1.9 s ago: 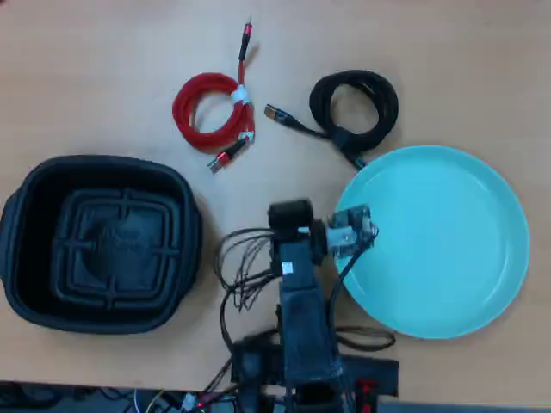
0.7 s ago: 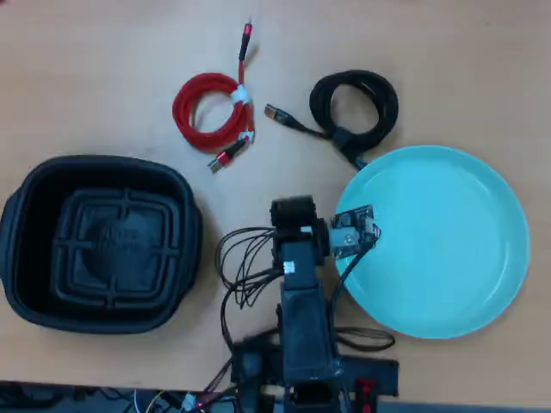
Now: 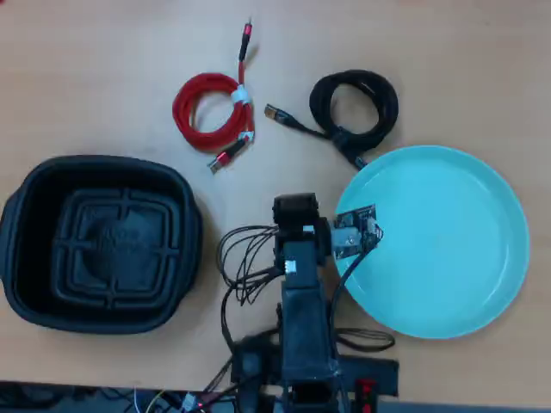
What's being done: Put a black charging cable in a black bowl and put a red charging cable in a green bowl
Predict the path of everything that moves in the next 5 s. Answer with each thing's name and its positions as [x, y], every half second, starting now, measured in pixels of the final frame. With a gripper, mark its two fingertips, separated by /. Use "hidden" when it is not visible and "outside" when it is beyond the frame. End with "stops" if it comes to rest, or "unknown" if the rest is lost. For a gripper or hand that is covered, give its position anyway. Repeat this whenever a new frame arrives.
black charging cable: [348, 114] [348, 114] [348, 114] [348, 114] [348, 114] [348, 114] [347, 114] [345, 113] [339, 111] [334, 109] [327, 110]
black robot gripper: [297, 222]/[298, 229] [295, 185]/[296, 192] [291, 156]/[292, 162] [292, 140]/[292, 150] [302, 121]/[301, 148] [328, 112]/[324, 147] [336, 112]/[331, 145] [337, 114]/[332, 144] [334, 119]/[331, 142] [332, 124]/[330, 139] [326, 128]/[325, 140]

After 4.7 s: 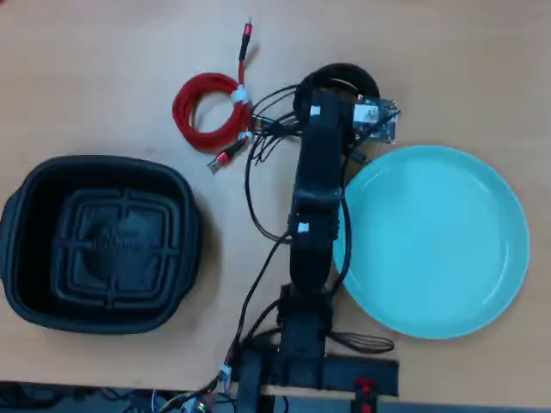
black charging cable: [331, 108] [324, 111] [318, 110] [315, 161] [273, 168] [237, 178] [205, 197] [153, 223] [125, 237] [121, 241] [116, 244]
black bowl: [101, 244] [101, 244] [101, 244] [101, 244] [101, 244] [101, 244] [101, 244] [101, 244] [101, 244] [101, 246] [102, 255]
black robot gripper: [331, 127]/[330, 139] [323, 128]/[322, 140] [317, 132]/[316, 145] [313, 186]/[312, 198] [279, 190]/[281, 202] [250, 197]/[255, 208] [222, 213]/[230, 222] [177, 231]/[187, 239] [150, 244]/[161, 250] [133, 243]/[154, 255] [108, 244]/[145, 260]

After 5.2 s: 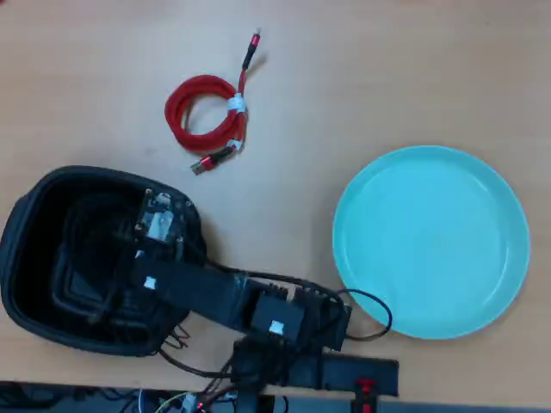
red charging cable: [210, 112] [210, 112] [210, 112] [210, 112] [210, 112] [210, 112] [210, 112] [211, 113] [215, 116] [232, 128] [282, 130]
black robot gripper: [96, 245]/[140, 262] [21, 196]/[59, 221] [71, 134]/[93, 161] [144, 120]/[165, 155] [164, 115]/[185, 149] [179, 113]/[196, 149] [191, 113]/[204, 151] [199, 136]/[205, 149] [203, 139]/[208, 151] [223, 149]/[228, 161] [272, 150]/[273, 162]

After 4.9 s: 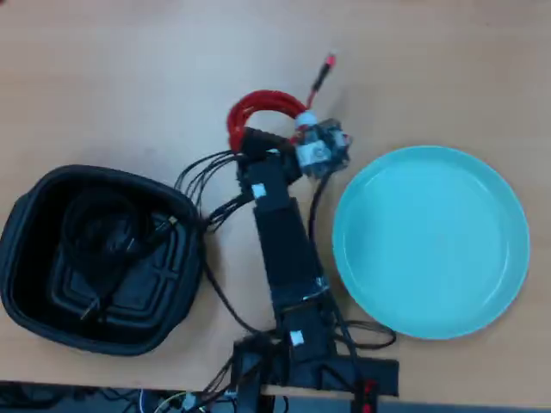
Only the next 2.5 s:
red charging cable: [273, 128] [344, 141] [399, 177] [425, 205] [437, 228] [441, 231]
black robot gripper: [263, 149]/[265, 161] [329, 160]/[327, 172] [381, 190]/[374, 200] [407, 210]/[395, 222] [422, 224]/[404, 240] [449, 206]/[408, 239]

